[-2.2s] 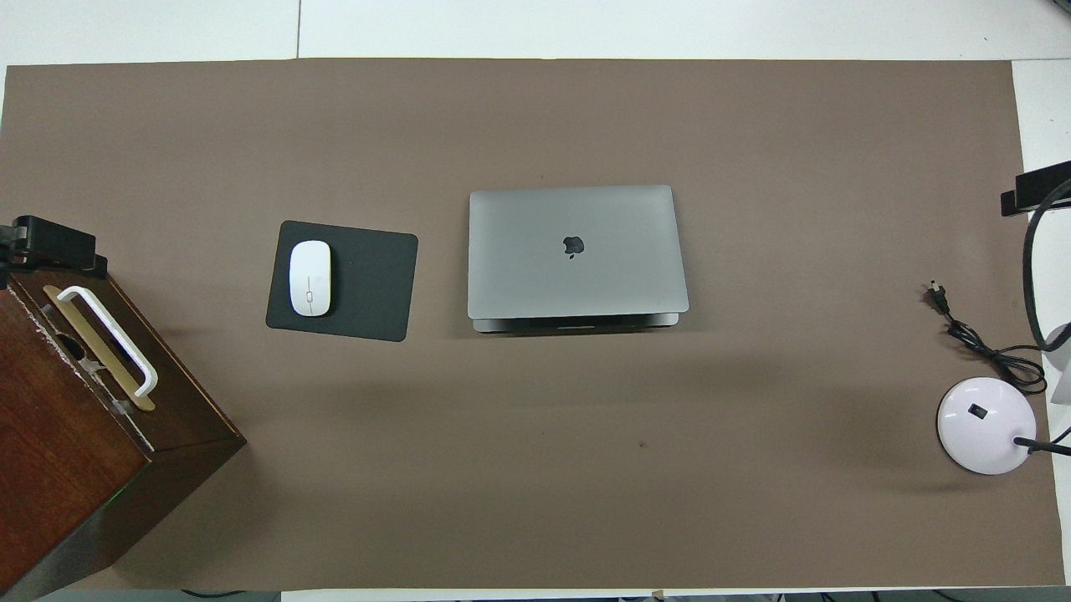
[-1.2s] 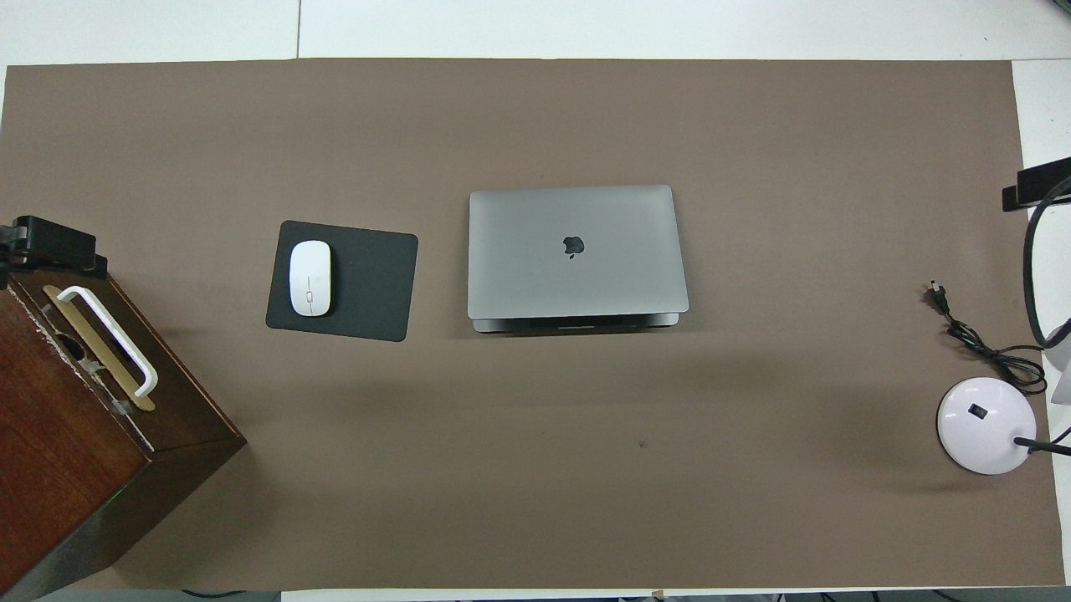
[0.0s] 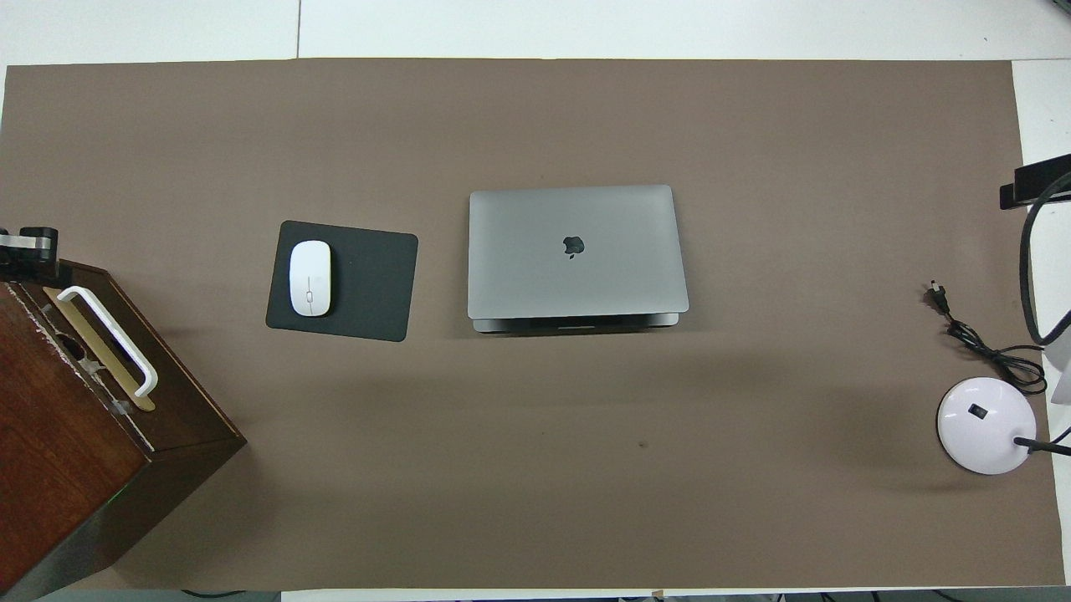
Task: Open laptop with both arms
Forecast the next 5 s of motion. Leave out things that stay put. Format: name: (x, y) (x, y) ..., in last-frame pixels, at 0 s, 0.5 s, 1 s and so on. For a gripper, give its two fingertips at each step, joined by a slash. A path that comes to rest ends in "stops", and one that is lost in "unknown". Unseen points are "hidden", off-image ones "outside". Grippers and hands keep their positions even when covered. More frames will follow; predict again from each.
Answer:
robot's left gripper: (60, 276)/(59, 276) (74, 261)/(73, 261) (180, 241)/(179, 241) (272, 276)/(271, 276) (335, 304)/(335, 304) (381, 308)/(381, 308) (418, 314)/(417, 314) (439, 325)/(439, 325) (451, 332)/(450, 332) (460, 317)/(459, 317) (467, 306)/(466, 306)
robot's right gripper: outside/(1009, 197) (1057, 191)/(960, 181) (972, 198)/(878, 174) (812, 191)/(740, 138) (683, 153)/(646, 69) (624, 91)/(609, 2) (614, 76)/outside (616, 75)/outside (638, 70)/outside (554, 125)/(547, 55) (569, 199)/(565, 132)

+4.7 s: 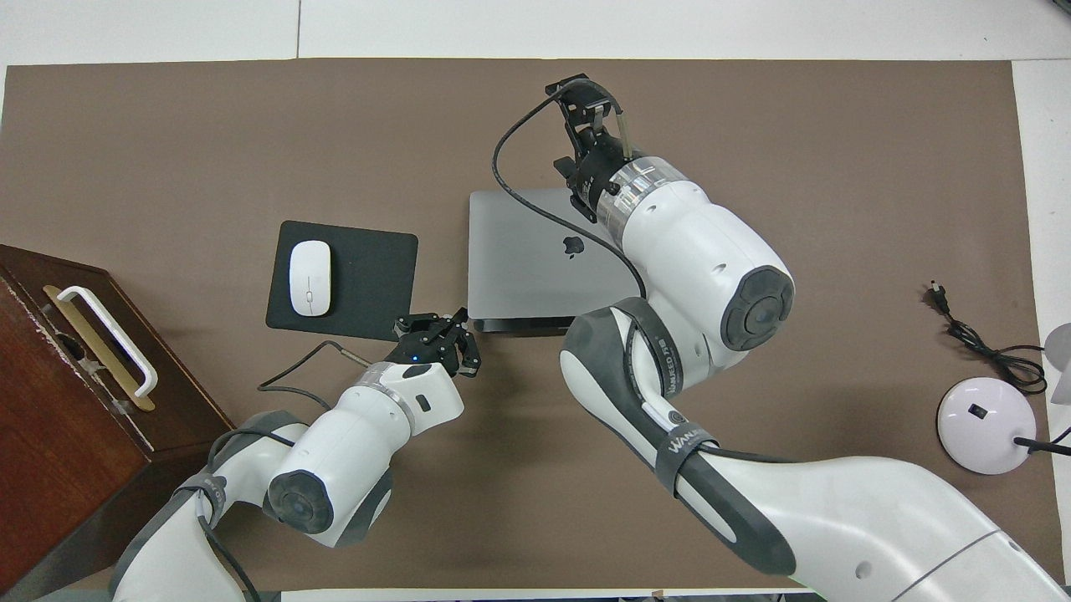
robot's right gripper: (560, 161)/(554, 93) (549, 243)/(544, 179) (548, 284)/(545, 225) (550, 327)/(546, 271) (559, 345)/(556, 292) (564, 347)/(561, 294) (566, 349)/(564, 296) (566, 349)/(564, 297) (567, 349)/(564, 296) (567, 347)/(565, 296) (572, 342)/(570, 292)

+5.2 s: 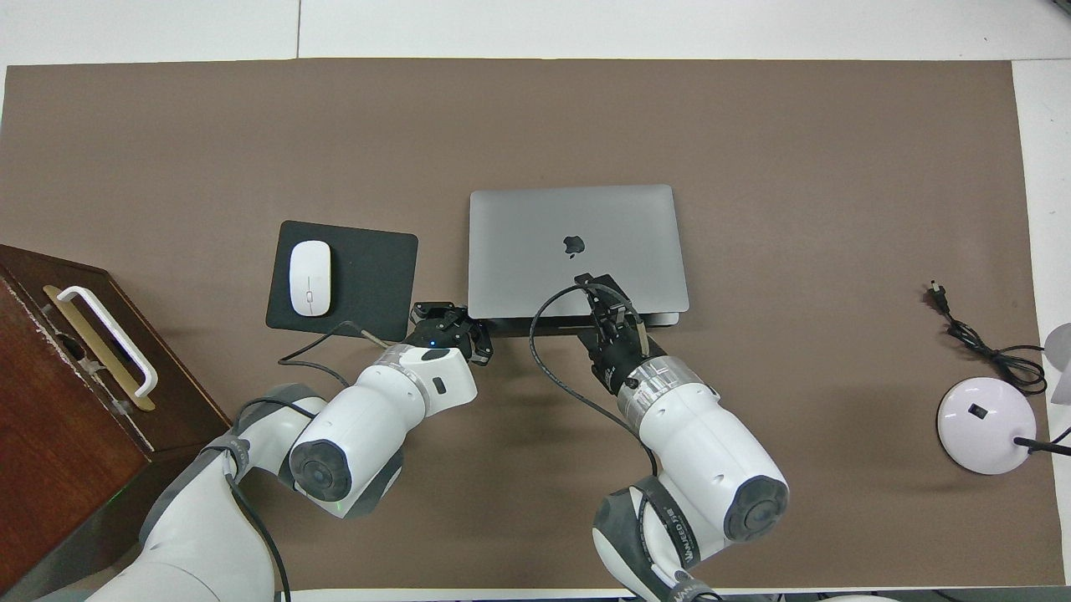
robot's right gripper: (580, 331)/(577, 280) (582, 315)/(579, 264) (581, 317)/(579, 266) (576, 318)/(573, 267) (575, 319)/(572, 269) (576, 311)/(573, 260) (570, 295)/(567, 244) (568, 258)/(562, 200) (569, 227)/(563, 163) (573, 193)/(568, 125) (590, 160)/(584, 88)

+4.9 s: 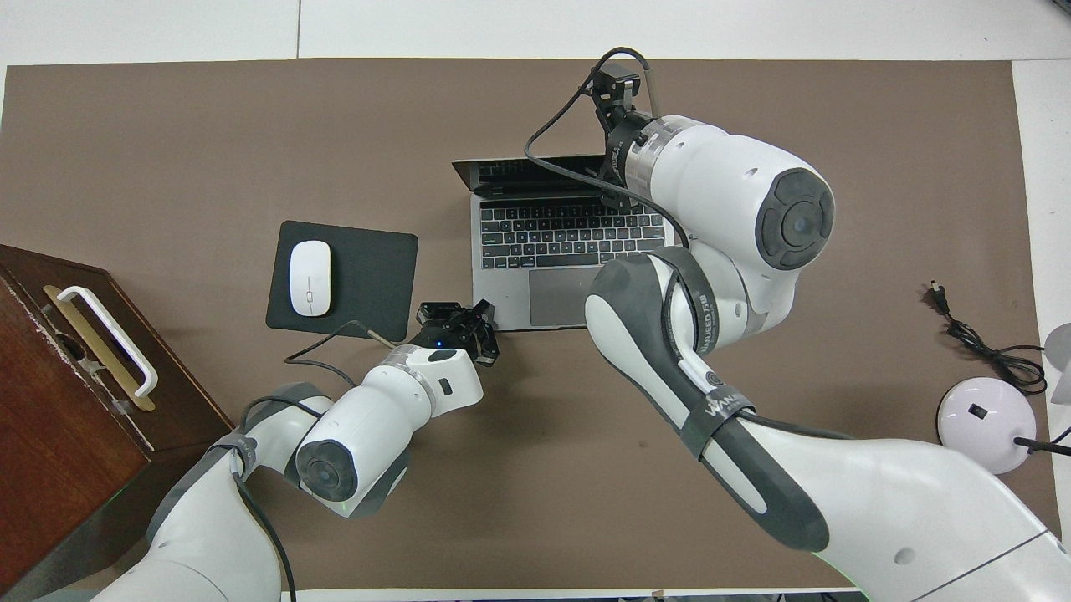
robot's left gripper: (483, 303)/(483, 303) (483, 303)/(483, 303) (483, 303)/(483, 303) (483, 303)/(483, 303) (483, 303)/(483, 303) (495, 299)/(494, 299) (492, 292)/(491, 292) (466, 288)/(465, 288) (446, 263)/(446, 263) (415, 225)/(415, 225) (328, 193)/(327, 193)
robot's right gripper: (589, 162)/(583, 90) (588, 156)/(581, 86) (594, 150)/(587, 80) (599, 148)/(592, 78) (644, 160)/(631, 82) (766, 175)/(740, 91) (951, 201)/(902, 118) outside/(1005, 156) outside/(1012, 140) outside/(997, 147) outside/(1026, 149)

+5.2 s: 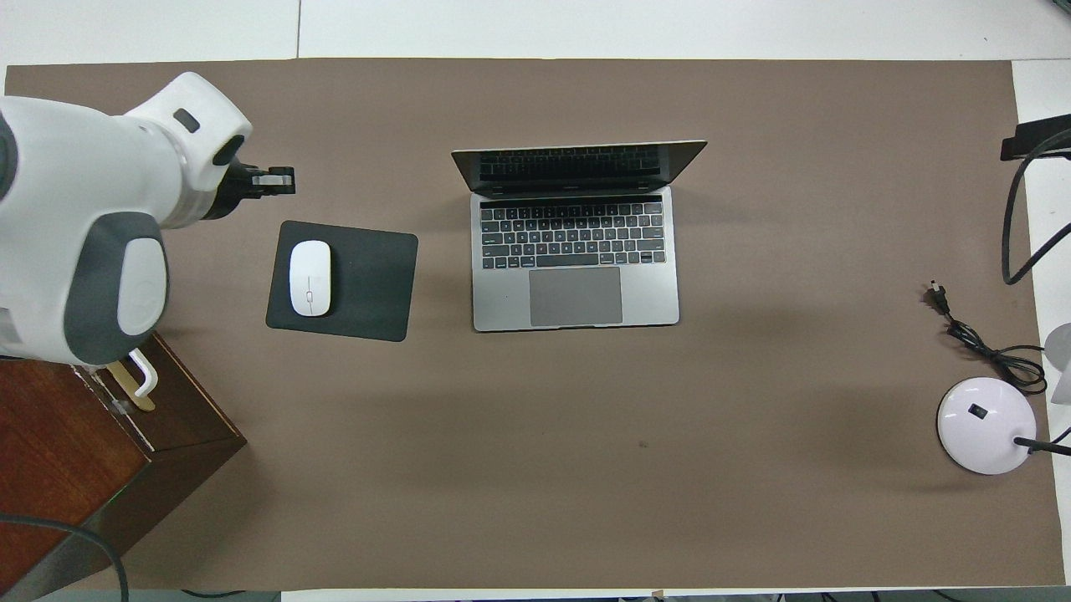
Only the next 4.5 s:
robot's left gripper: (290, 185)/(290, 185) (164, 193)/(163, 193) (107, 227)/(82, 228) (88, 252)/outside (83, 266)/outside stops
robot's right gripper: outside/(1012, 148) outside/(995, 144) outside/(992, 157) (1042, 192)/(957, 191) outside/(1000, 203) outside/(1004, 205) outside/(1000, 208) outside/(1005, 210) stops

